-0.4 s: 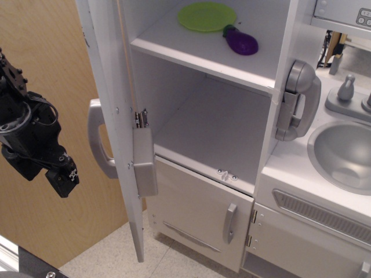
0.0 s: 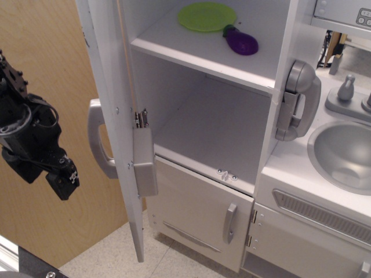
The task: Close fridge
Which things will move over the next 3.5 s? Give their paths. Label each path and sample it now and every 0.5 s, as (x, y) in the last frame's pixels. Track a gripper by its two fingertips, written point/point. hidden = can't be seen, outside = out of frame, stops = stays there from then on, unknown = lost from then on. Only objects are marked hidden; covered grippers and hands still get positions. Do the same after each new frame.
white fridge door: (116, 110) (116, 110) (116, 110) (138, 108) (168, 103) (183, 98) (196, 91) (202, 86)
black robot gripper: (30, 183)/(64, 200) (34, 141)/(71, 154) (38, 99)/(78, 109) (62, 80)/(105, 89) (94, 69)/(139, 76) (122, 55)/(168, 61) (151, 43)/(195, 47) (163, 37)/(207, 39)

